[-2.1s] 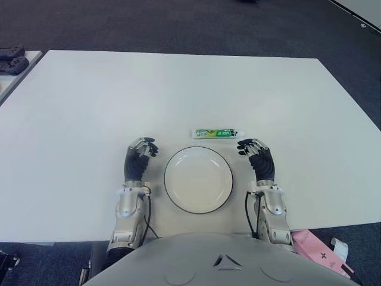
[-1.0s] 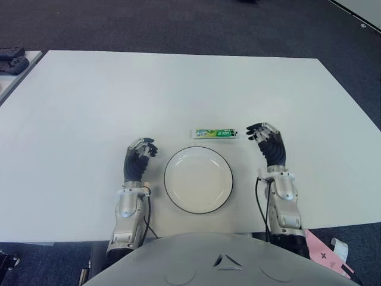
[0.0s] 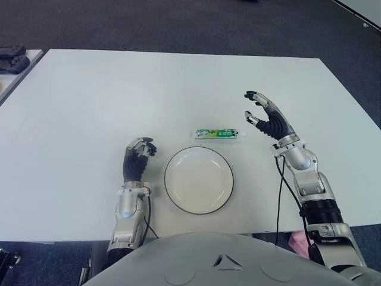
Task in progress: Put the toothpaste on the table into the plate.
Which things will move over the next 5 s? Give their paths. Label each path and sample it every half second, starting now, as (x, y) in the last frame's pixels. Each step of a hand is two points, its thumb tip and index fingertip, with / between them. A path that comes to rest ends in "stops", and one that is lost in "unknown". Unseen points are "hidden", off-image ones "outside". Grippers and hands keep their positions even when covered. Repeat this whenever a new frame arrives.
green and white toothpaste tube: (217, 133) (217, 133) (217, 133) (217, 133) (217, 133) (217, 133) (217, 134) (220, 133) (228, 130) stops
left robot hand: (147, 147)/(153, 140) (146, 147)/(152, 141) (145, 148)/(151, 141) (144, 150)/(150, 143) (143, 151)/(149, 144) (142, 153)/(148, 146) stops
right robot hand: (246, 112)/(245, 94) (233, 121)/(229, 104) (227, 131)/(222, 115) (224, 141)/(218, 126) (224, 143)/(217, 127) (223, 142)/(217, 127) (224, 141)/(217, 126) (227, 135)/(220, 127) (232, 130)/(224, 125) (232, 130)/(224, 125) (235, 130)/(227, 125)

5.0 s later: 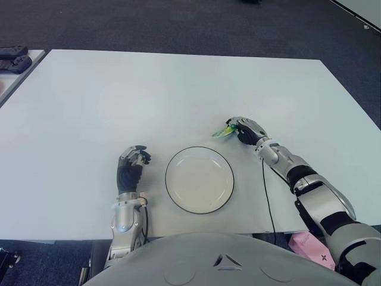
green and white toothpaste tube: (230, 129) (233, 125) (230, 121) (223, 128) (215, 140) (207, 154) (199, 169) (196, 181) (192, 183) stops
right robot hand: (235, 130)/(227, 125) (241, 127)/(233, 122) (236, 123)/(230, 116) (229, 130)/(220, 123) (221, 141)/(210, 133) (214, 154)/(203, 147) (207, 166)/(196, 161) (203, 176)/(193, 167) (200, 182)/(186, 159) (200, 182)/(187, 155) (200, 182)/(188, 151)

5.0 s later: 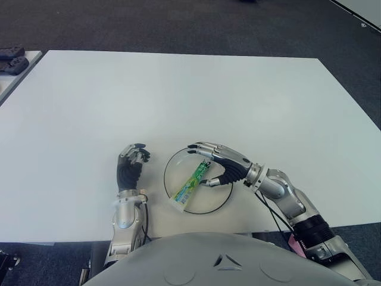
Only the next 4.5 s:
right robot hand: (200, 182)/(188, 151) (212, 163)/(203, 133) (223, 140)/(216, 124) (241, 133)/(234, 121) (245, 138)/(238, 127) (244, 143)/(238, 133) (245, 147)/(238, 138) stops

